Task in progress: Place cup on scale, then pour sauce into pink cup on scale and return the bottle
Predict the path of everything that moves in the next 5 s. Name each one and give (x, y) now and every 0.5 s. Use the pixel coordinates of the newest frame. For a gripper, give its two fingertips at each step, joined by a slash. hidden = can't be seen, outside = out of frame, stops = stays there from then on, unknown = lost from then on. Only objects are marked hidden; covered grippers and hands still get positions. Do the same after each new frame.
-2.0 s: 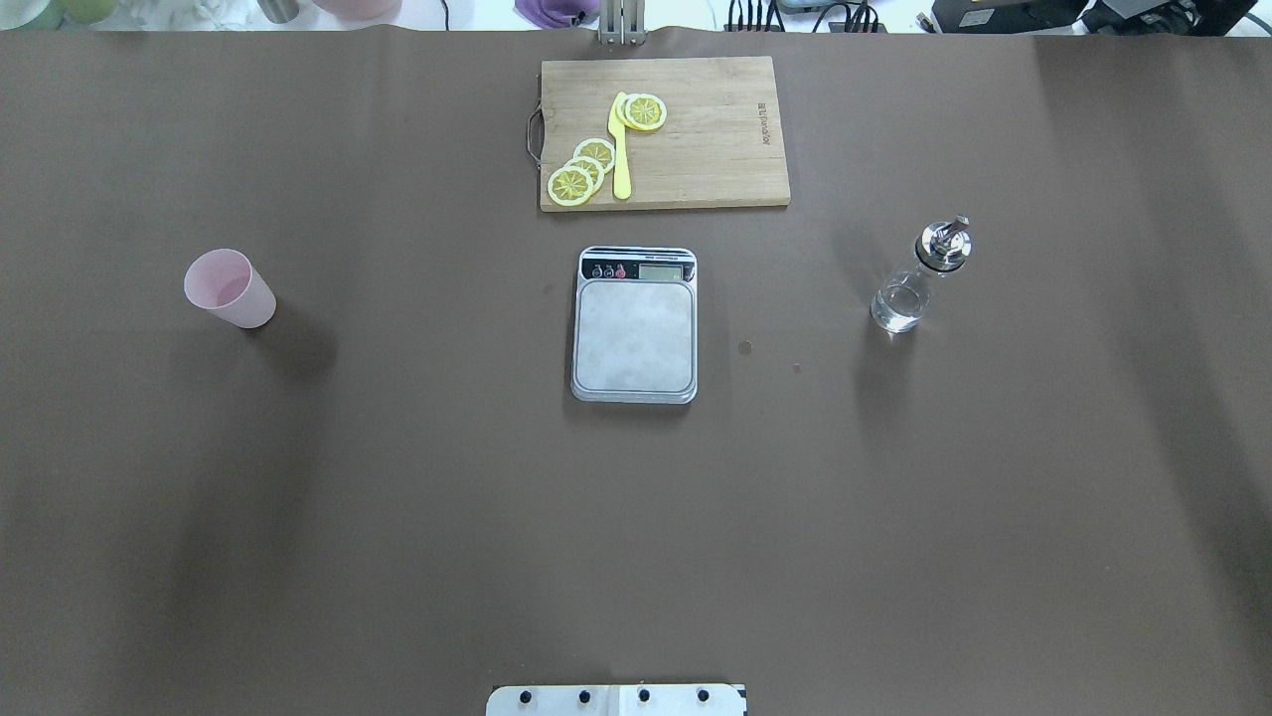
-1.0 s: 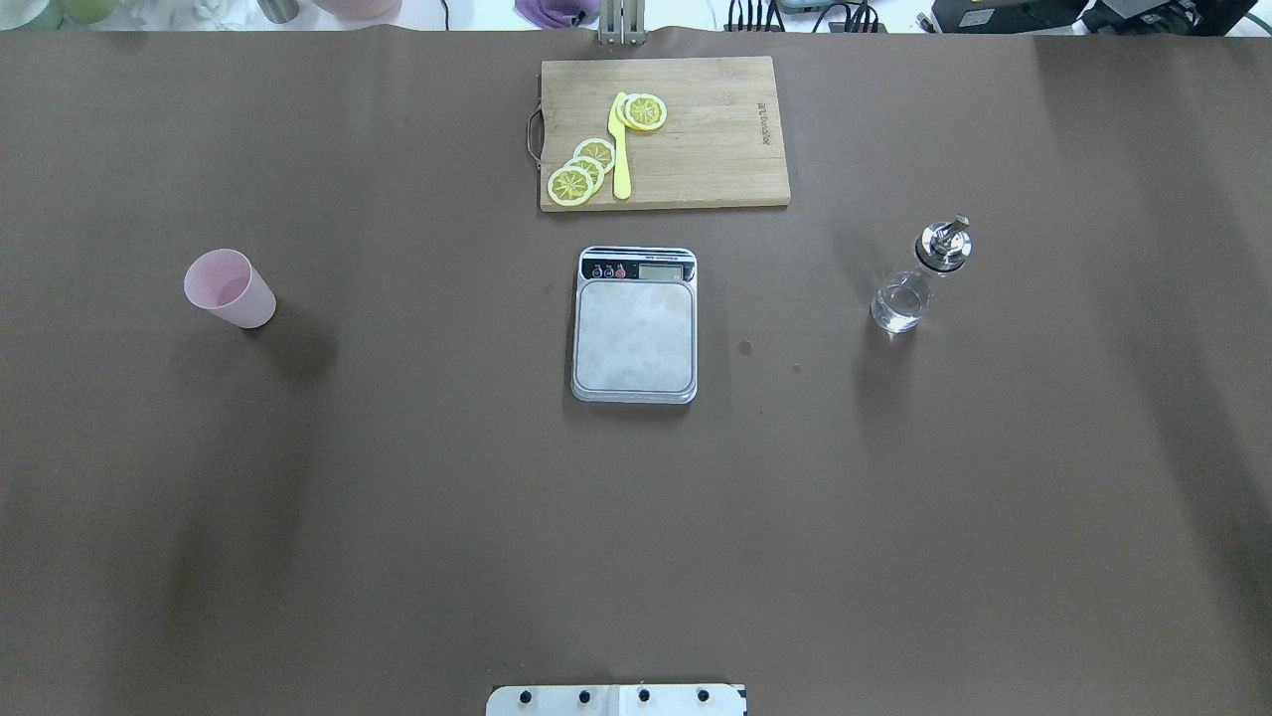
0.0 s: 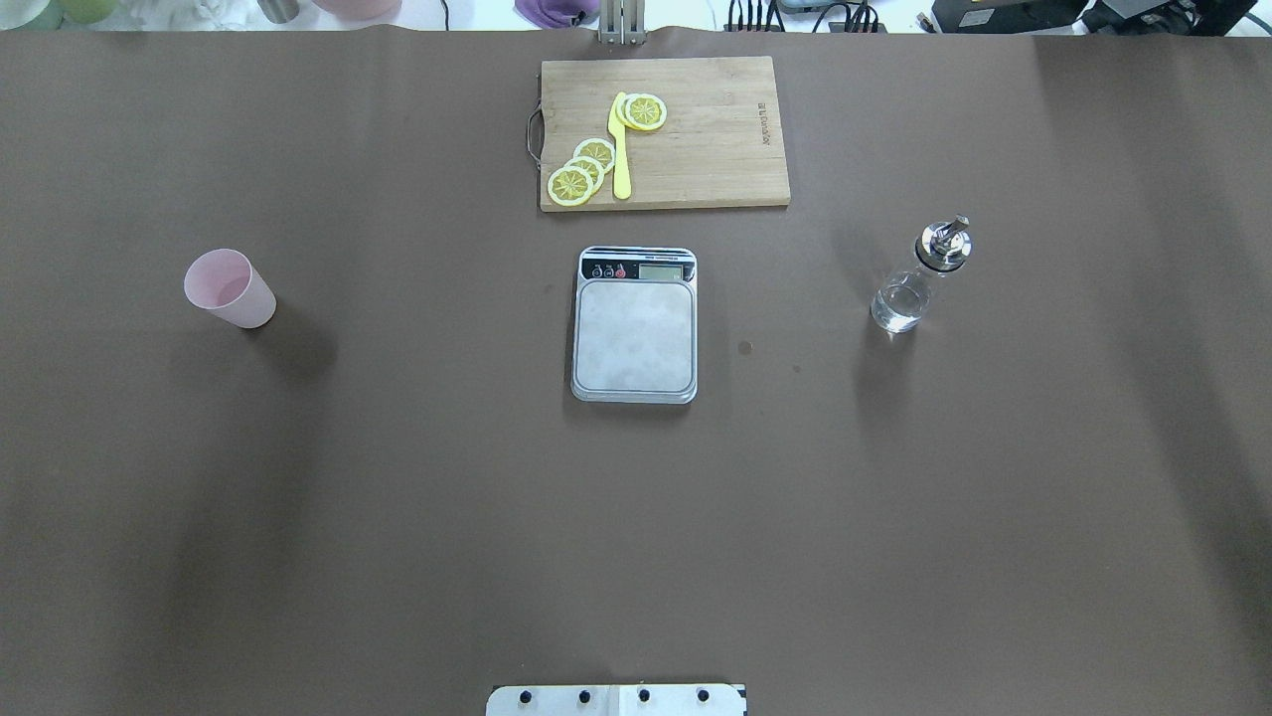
robot's left gripper: outside outside outside outside outside outside (49, 215)/(132, 200) (122, 261)/(200, 248) (148, 284)/(220, 274) (169, 286)/(215, 280) (186, 287)/(201, 285)

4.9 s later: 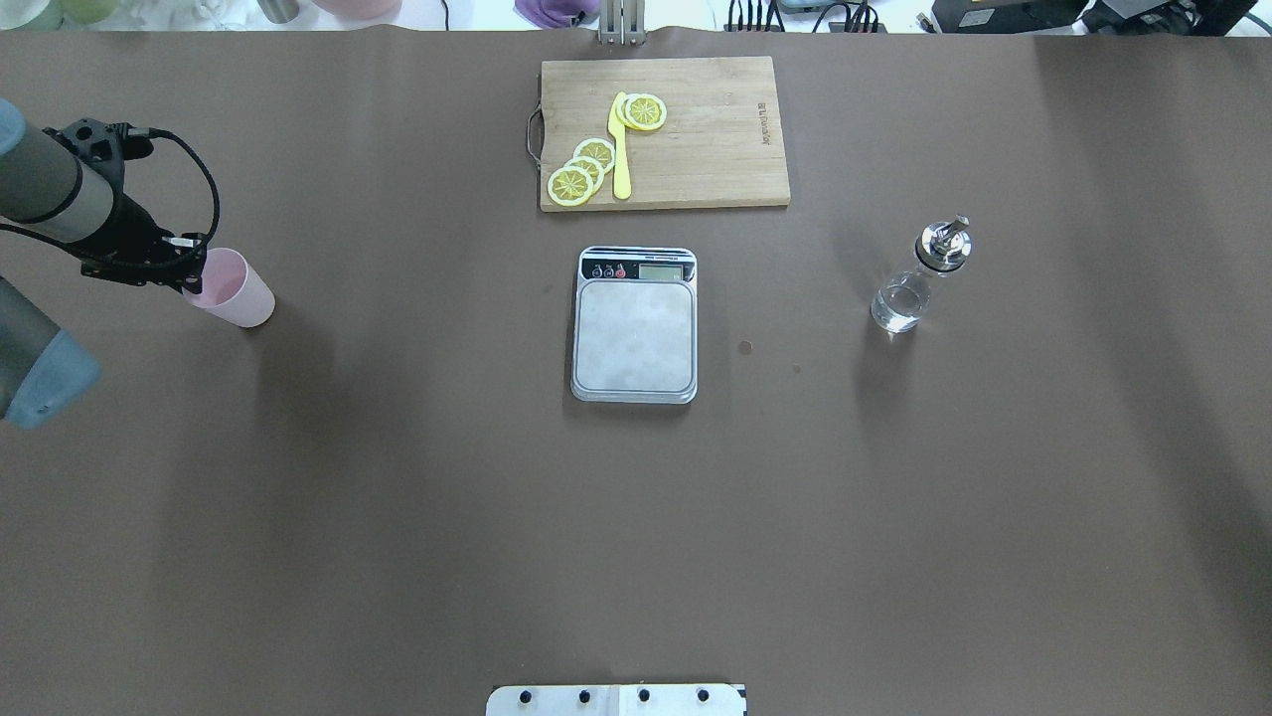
pink plastic cup: (227, 286) (234, 286) (322, 270) (418, 252) (513, 234) (595, 256) (633, 277) (624, 296) (627, 310) (630, 318) (634, 326)
robot's left gripper: (179, 287)/(206, 284) (200, 288)/(202, 287) (228, 240)/(230, 240) (332, 201)/(334, 201) (474, 240)/(476, 239) (578, 261)/(580, 260) (601, 287)/(603, 286) (587, 304)/(589, 303) (593, 319)/(595, 318) (597, 327)/(599, 326) (600, 334)/(602, 333)

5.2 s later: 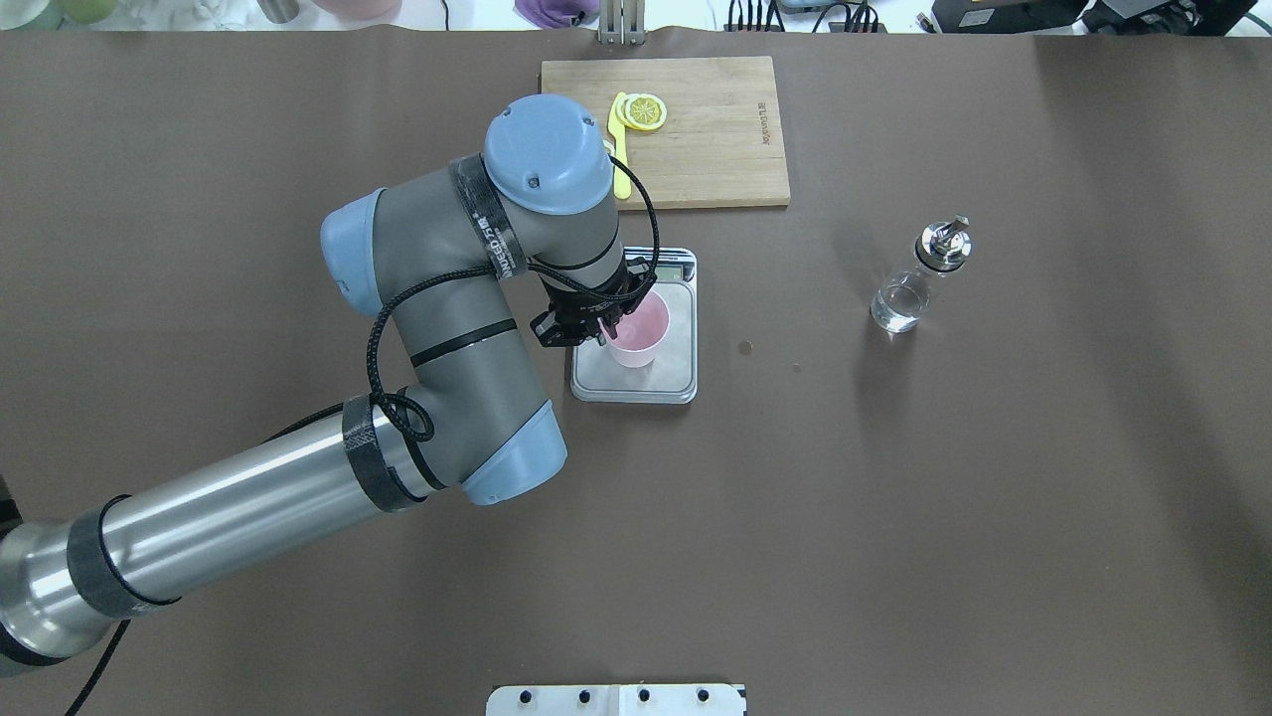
robot's left gripper: (602, 334)/(604, 333) (579, 343)/(631, 313) (533, 317)/(609, 277) (432, 298)/(517, 266) (386, 298)/(472, 272) (370, 292)/(458, 267) (362, 295)/(449, 272) stops
robot's right gripper: outside outside outside (1201, 276)/outside (1036, 315)/(1121, 318) (974, 325)/(1058, 325) (936, 326)/(1016, 325) (910, 317)/(983, 313) (904, 319)/(975, 308) (889, 313)/(960, 299) (887, 309)/(957, 293)

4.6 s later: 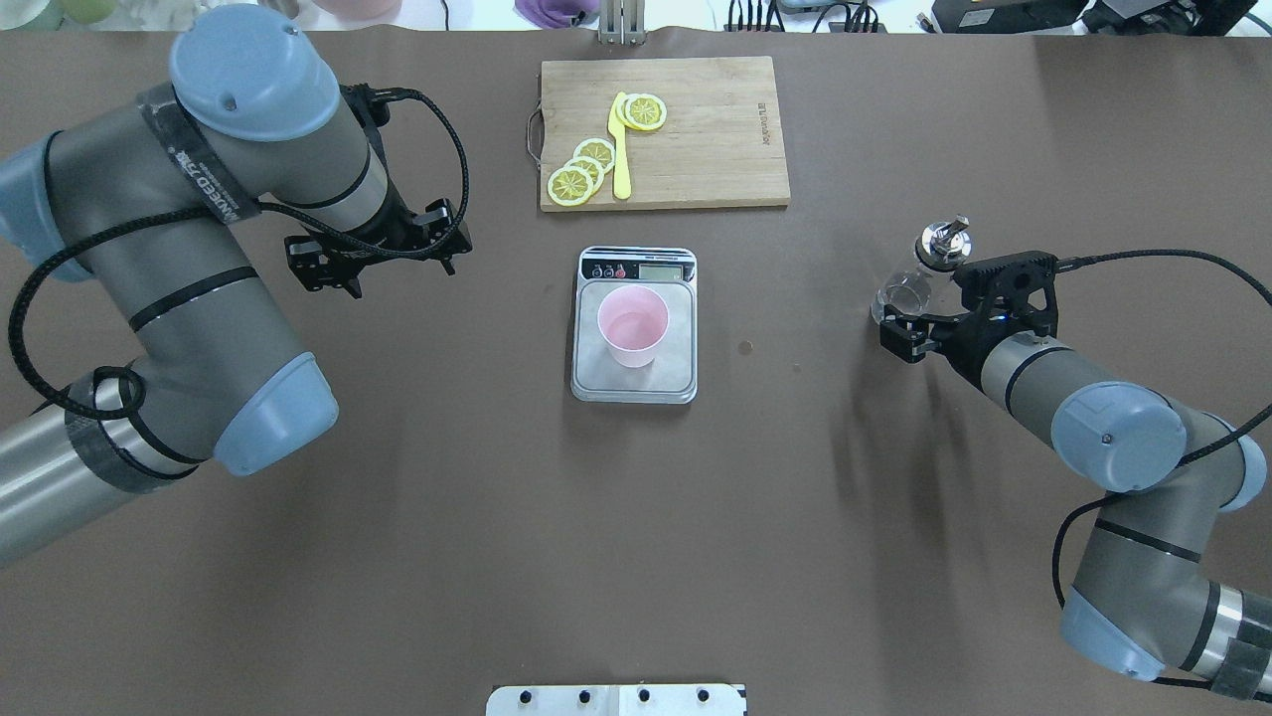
clear glass bottle with metal spout: (920, 278) (920, 278) (920, 277) (917, 273) (915, 270) (916, 264) (927, 227) (901, 180) (859, 187) (819, 198) (830, 220)
robot's left gripper: (361, 287)/(446, 267) (362, 287)/(446, 266) (363, 286)/(447, 266) (367, 282)/(451, 261) (365, 279)/(449, 258) (364, 279)/(448, 257) (361, 271)/(445, 250) (306, 200)/(394, 178) (269, 170)/(359, 151) (245, 163)/(335, 147) (189, 156)/(280, 143)
robot's right gripper: (887, 313)/(958, 298) (888, 308)/(959, 291) (882, 295)/(952, 279) (882, 276)/(952, 261) (880, 273)/(949, 259) (883, 267)/(932, 258) (893, 232)/(945, 222) (870, 188)/(927, 176) (816, 191)/(874, 174) (805, 205)/(861, 176) (820, 227)/(869, 191)

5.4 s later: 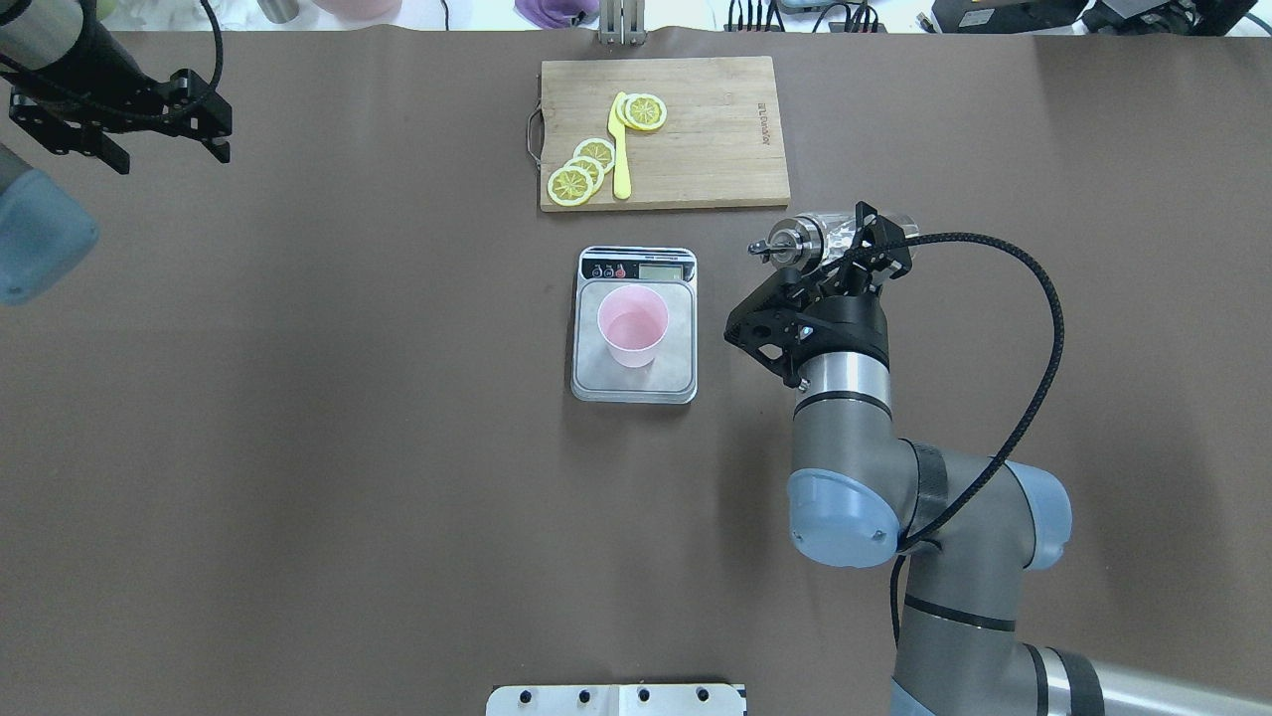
clear glass bottle with metal spout: (841, 239) (828, 250) (793, 249) (785, 247) (780, 244) (769, 242) (765, 241) stops
robot's left gripper: (127, 164)/(220, 155) (71, 184)/(166, 178) (34, 199)/(131, 190) (18, 208)/(116, 198) stops
robot's right gripper: (820, 247)/(861, 210) (812, 253)/(846, 218) (780, 250)/(805, 217) (777, 246)/(795, 215) (772, 245)/(788, 215) (762, 242)/(776, 213) (761, 240)/(773, 213) (761, 236)/(771, 211) stops

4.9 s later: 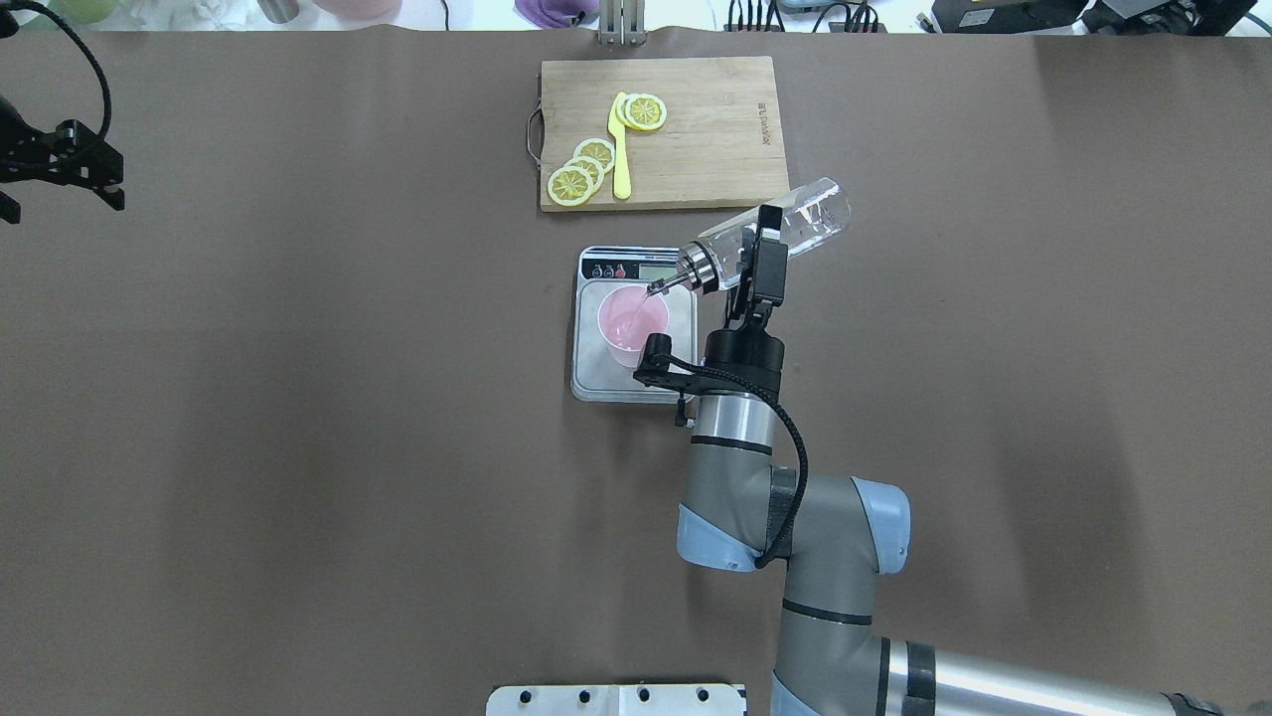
clear glass bottle with metal spout: (759, 235) (756, 238) (761, 216) (808, 193) (889, 171) (973, 151) (1072, 152) (1092, 181) (1086, 202) (1081, 212) (1077, 219)
robot's left gripper: (19, 213)/(116, 202) (19, 211)/(116, 200) (19, 209)/(116, 199) (20, 207)/(117, 197) (16, 198)/(113, 186) (17, 189)/(115, 177) (19, 184)/(117, 172) (27, 179)/(125, 167) (52, 163)/(149, 145) stops
robot's right gripper: (754, 231)/(769, 208) (746, 237)/(772, 211) (740, 217)/(781, 191) (763, 185)/(818, 161) (833, 164)/(893, 146) (941, 144)/(1001, 137) (1035, 148)/(1093, 155) (1056, 178)/(1112, 188) (1050, 199)/(1105, 209) (1049, 213)/(1104, 222) (1043, 221)/(1097, 229)

